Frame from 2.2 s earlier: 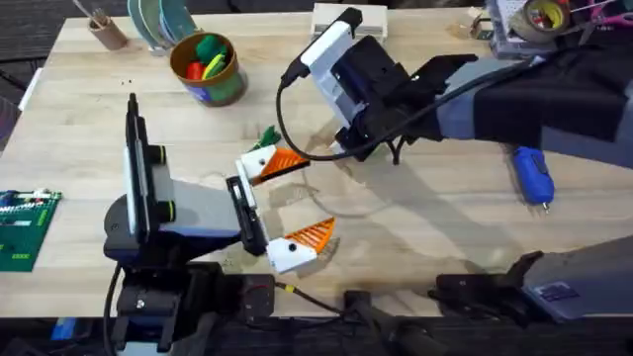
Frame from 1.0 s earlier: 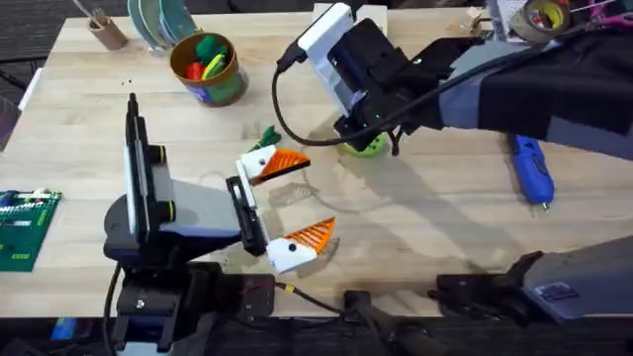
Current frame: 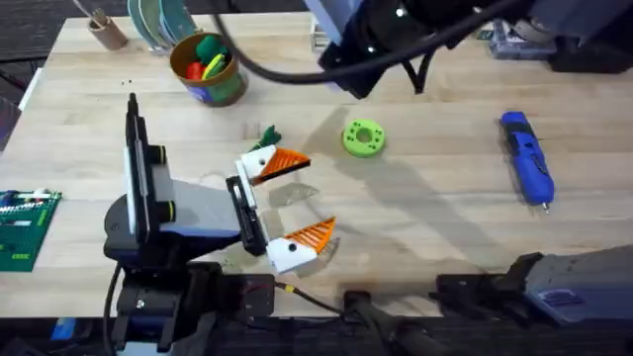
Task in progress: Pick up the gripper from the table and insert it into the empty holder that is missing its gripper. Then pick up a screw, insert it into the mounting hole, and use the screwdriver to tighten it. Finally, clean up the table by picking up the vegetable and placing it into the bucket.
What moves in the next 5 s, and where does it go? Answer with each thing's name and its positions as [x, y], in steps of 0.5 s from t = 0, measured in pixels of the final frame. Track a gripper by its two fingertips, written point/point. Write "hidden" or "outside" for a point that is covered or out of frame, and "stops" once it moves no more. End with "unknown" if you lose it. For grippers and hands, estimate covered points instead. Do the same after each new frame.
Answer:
right gripper: [334, 73]/[338, 70] [297, 118]/[301, 115] [271, 148]/[275, 145] [263, 155]/[267, 152] [261, 161]/[265, 158] [261, 162]/[265, 159] [260, 162]/[264, 159] [260, 163]/[264, 160] [260, 163]/[264, 160] [259, 163]/[264, 159] [256, 163]/[267, 155]

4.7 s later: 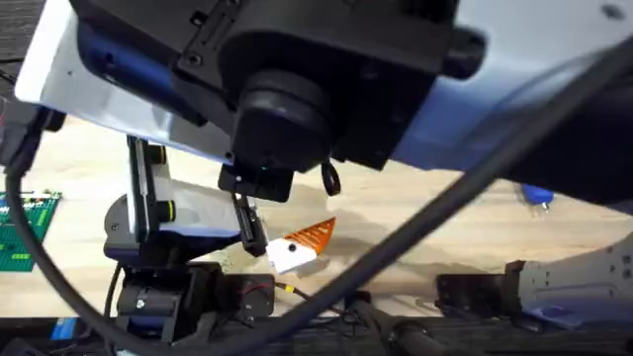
left gripper: [311, 161]/[335, 217] [312, 162]/[335, 218] [312, 162]/[335, 218] [312, 162]/[335, 218] [312, 162]/[335, 219] [312, 162]/[335, 219] [312, 162]/[335, 219] [322, 187]/[323, 190] [315, 173]/[316, 176] [307, 158]/[309, 161] [305, 157]/[307, 160]
right gripper: [258, 163]/[264, 158] [255, 162]/[269, 152] [263, 147]/[291, 124] [271, 133]/[314, 96] [295, 109]/[346, 79] [396, 29]/[448, 28] [451, 55]/[496, 66] [469, 68]/[510, 85] [482, 69]/[523, 88] [539, 82]/[581, 111] [534, 106]/[574, 120]

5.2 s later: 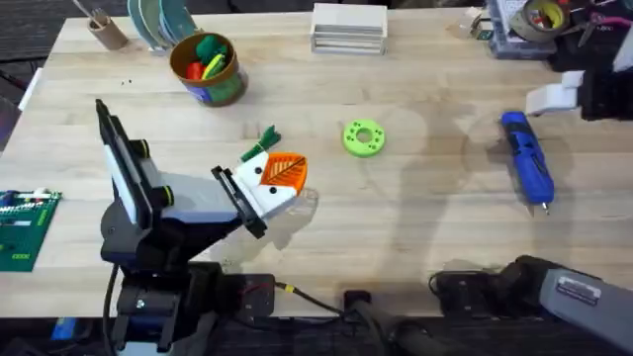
blue electric screwdriver: [528, 160] [528, 160] [528, 160] [528, 160] [527, 161] [525, 162] [522, 160] [531, 146] [547, 101] [535, 51] [416, 40]
right gripper: [532, 116]/[572, 124] [501, 139]/[552, 130] [494, 144]/[550, 133] [486, 149]/[550, 137] [491, 147]/[543, 139] [495, 145]/[536, 141] [497, 142]/[534, 141] [509, 123]/[545, 124] [538, 72]/[568, 78] [540, 16]/[565, 28] [413, 0]/[441, 7]

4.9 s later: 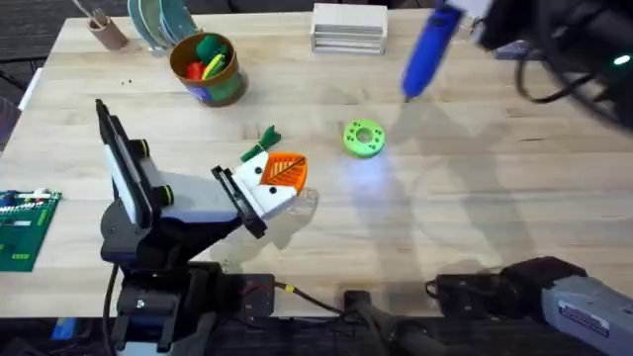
blue electric screwdriver: [436, 40] [340, 45] [274, 60] [238, 71] [226, 69] [223, 69] [223, 72] [224, 74] [220, 47] [275, 42] hidden
right gripper: [435, 0]/[463, 10] [327, 2]/[355, 0] [239, 15]/[264, 0] [190, 36]/[230, 0] [178, 43]/[220, 3] [175, 50]/[216, 13] [178, 56]/[218, 18] [181, 61]/[220, 24] [177, 10]/[214, 4] [260, 16]/[288, 5] [373, 66]/[380, 32]

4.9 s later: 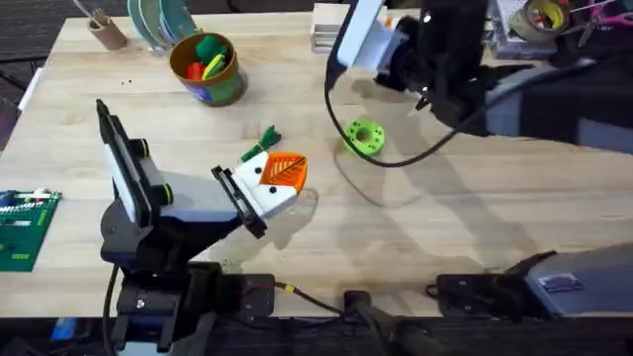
left gripper: [305, 156]/[307, 159] [305, 156]/[307, 159] [305, 156]/[307, 159] [301, 153]/[311, 164] [305, 156]/[307, 159] [291, 141]/[318, 172] [224, 133]/[276, 153] [217, 127]/[254, 138] [253, 123]/[270, 145] [256, 127]/[288, 159] [257, 128]/[296, 164]
right gripper: [372, 61]/[381, 25] [376, 87]/[379, 62] [367, 111]/[378, 45] [352, 46]/[388, 20] [366, 26]/[388, 19] [341, 40]/[361, 32] [331, 45]/[350, 38] [331, 45]/[350, 38] [332, 48]/[350, 40] [332, 53]/[351, 45] [332, 55]/[351, 46]

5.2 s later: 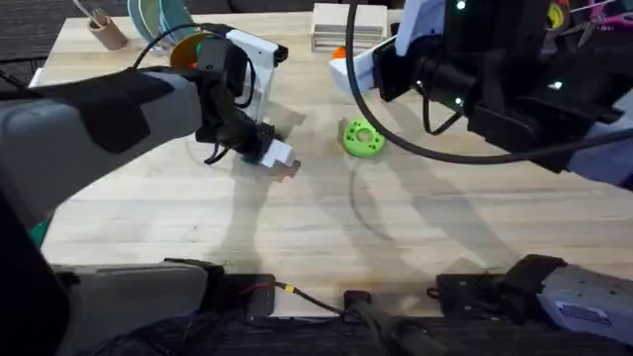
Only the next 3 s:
green toy asparagus bundle: [261, 145] [261, 146] [258, 135] [240, 71] [195, 47] [188, 57] [188, 64]
left gripper: [256, 128]/[296, 163] [258, 135]/[281, 155] [256, 127]/[266, 136] [238, 60]/[249, 68] [190, 42]/[202, 44] [181, 52]/[194, 50] [158, 62]/[209, 39]

